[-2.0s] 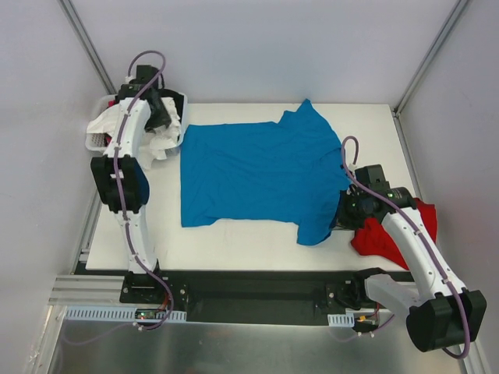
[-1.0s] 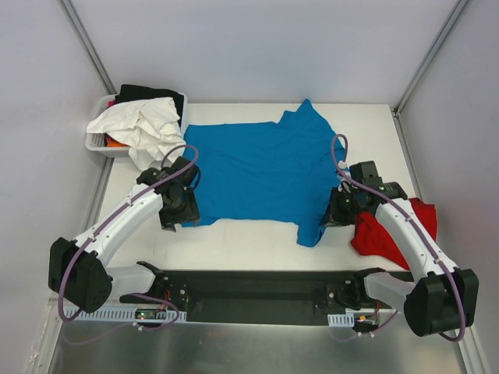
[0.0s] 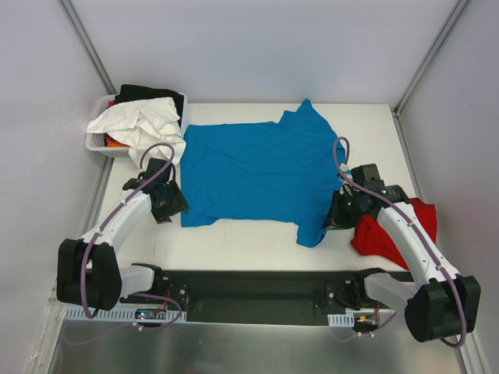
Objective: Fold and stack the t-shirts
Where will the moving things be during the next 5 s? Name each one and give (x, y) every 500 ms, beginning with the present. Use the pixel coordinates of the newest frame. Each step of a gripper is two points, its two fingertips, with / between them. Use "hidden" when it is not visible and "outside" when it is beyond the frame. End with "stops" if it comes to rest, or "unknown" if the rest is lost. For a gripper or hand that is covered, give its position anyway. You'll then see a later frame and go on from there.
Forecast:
robot's left gripper: (171, 219)/(185, 211) (181, 227)/(194, 219) (178, 230)/(192, 223) (182, 222)/(196, 217) (191, 221)/(194, 220) (190, 224)/(190, 224) (188, 222)/(189, 222) (184, 200)/(185, 200) (179, 203)/(179, 202) (173, 200)/(173, 200) (176, 191)/(176, 191)
robot's right gripper: (323, 227)/(323, 227) (323, 228)/(323, 228) (324, 229)/(324, 229) (325, 230)/(325, 230) (325, 230)/(325, 230) (325, 231)/(325, 231) (325, 231)/(325, 231) (331, 212)/(331, 212) (348, 214)/(348, 214) (356, 210)/(356, 210) (354, 200)/(354, 200)

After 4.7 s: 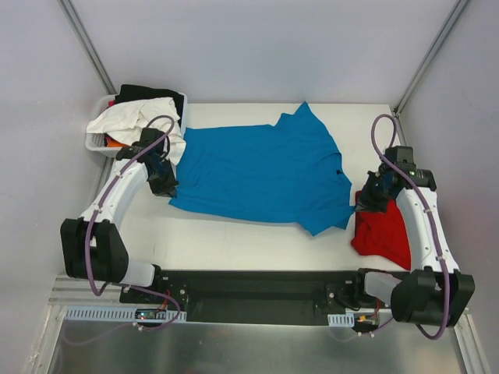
blue t-shirt: (267, 171) (266, 164) (266, 161) stops
robot's left gripper: (174, 195)/(174, 195) (176, 184)/(177, 184) (176, 173)/(177, 173) (177, 162)/(177, 162) (168, 167)/(190, 160) (172, 178)/(195, 171) (194, 175)/(194, 175) (195, 178)/(196, 177) (193, 185)/(194, 184) (190, 189)/(190, 189) (186, 174)/(186, 174)
robot's right gripper: (356, 209)/(356, 209) (354, 189)/(354, 189) (353, 178)/(353, 178) (353, 164)/(353, 164) (338, 159)/(357, 172) (327, 181)/(347, 193) (326, 192)/(326, 192) (324, 192)/(324, 192) (317, 211)/(317, 211) (321, 186)/(321, 186) (326, 189)/(326, 189)

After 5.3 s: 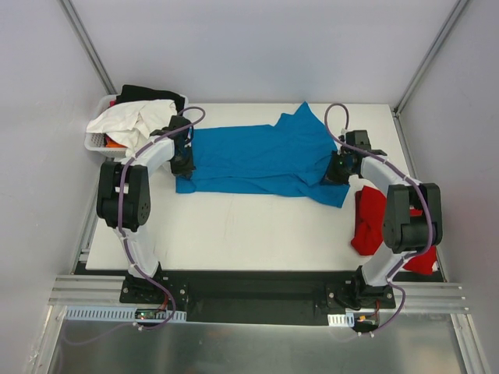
blue t-shirt: (266, 158) (266, 158) (266, 158) (266, 161) (265, 172) (264, 185) stops
robot's left gripper: (189, 178)/(190, 178) (189, 179)/(190, 179) (186, 181)/(187, 181) (185, 186)/(186, 186) (179, 206)/(180, 206) (175, 217)/(176, 217) (168, 196)/(187, 192) (171, 188)/(196, 182) (163, 178)/(173, 175) (128, 198)/(148, 192) (148, 205)/(174, 200)
robot's right gripper: (321, 182)/(321, 182) (323, 182)/(323, 182) (336, 190)/(336, 190) (332, 202)/(332, 202) (334, 218)/(334, 218) (338, 232)/(339, 232) (314, 203)/(340, 209) (303, 189)/(303, 189) (349, 178)/(349, 178) (378, 201)/(378, 201) (328, 215)/(354, 212)

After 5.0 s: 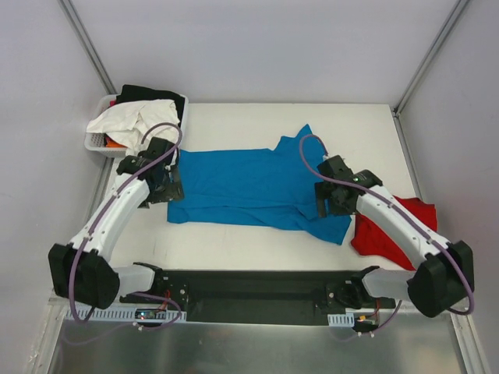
robot's left gripper: (148, 205)/(174, 200) (170, 188)/(192, 184) (174, 184)/(195, 181) (173, 186)/(195, 183) (172, 187)/(194, 183) (172, 187)/(194, 183) (172, 190)/(194, 186) (179, 190)/(201, 187) (181, 189)/(203, 186) (173, 218)/(197, 215) (179, 206)/(202, 203)
robot's right gripper: (327, 215)/(354, 212) (308, 203)/(328, 200) (302, 218)/(322, 217) (305, 217)/(316, 217) (310, 219)/(310, 219) (307, 196)/(307, 196) (304, 194)/(325, 194) (328, 207)/(328, 207) (322, 212)/(322, 212) (318, 208)/(318, 208) (322, 210)/(322, 210)

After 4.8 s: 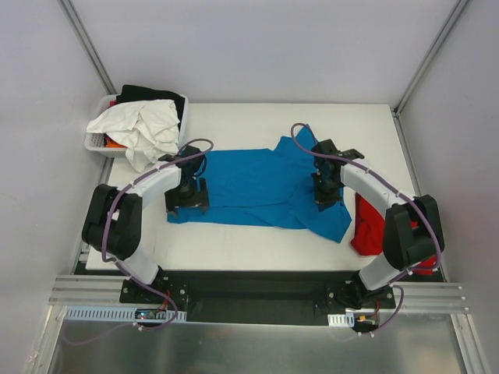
robot's left gripper: (178, 215)/(202, 212) (165, 203)/(187, 196) (166, 207)/(186, 201) (177, 200)/(183, 199) (175, 192)/(187, 189) (181, 189)/(189, 187) (183, 212)/(189, 210) (169, 213)/(187, 209) (174, 197)/(189, 194) (174, 195)/(189, 192) (174, 177)/(188, 173)
robot's right gripper: (320, 209)/(320, 209) (325, 210)/(325, 210) (325, 210)/(325, 210) (327, 212)/(327, 212) (328, 212)/(328, 212) (330, 214)/(330, 214) (330, 216)/(330, 216) (329, 216)/(329, 216) stops

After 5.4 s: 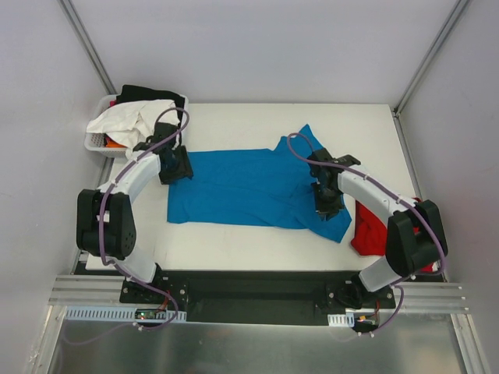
blue t-shirt: (264, 188) (264, 188) (264, 188) (264, 188) (263, 192) (261, 197) (259, 199) (259, 199) (258, 199) (255, 200) (252, 200)
robot's left gripper: (176, 181)/(190, 177) (185, 169)/(199, 166) (209, 170)/(209, 170) (213, 173)/(213, 173) (215, 176)/(216, 176) (206, 190)/(207, 190) (204, 184)/(206, 184) (219, 197)/(223, 197) (206, 225)/(208, 225) (191, 219)/(192, 219) (203, 205)/(204, 205)
robot's right gripper: (323, 219)/(326, 219) (321, 185)/(327, 186) (317, 196)/(317, 196) (306, 189)/(306, 189) (304, 197)/(304, 197) (307, 201)/(307, 201) (312, 204)/(312, 204) (311, 213)/(311, 213) (310, 226)/(310, 226) (321, 223)/(321, 223) (313, 221)/(313, 221)

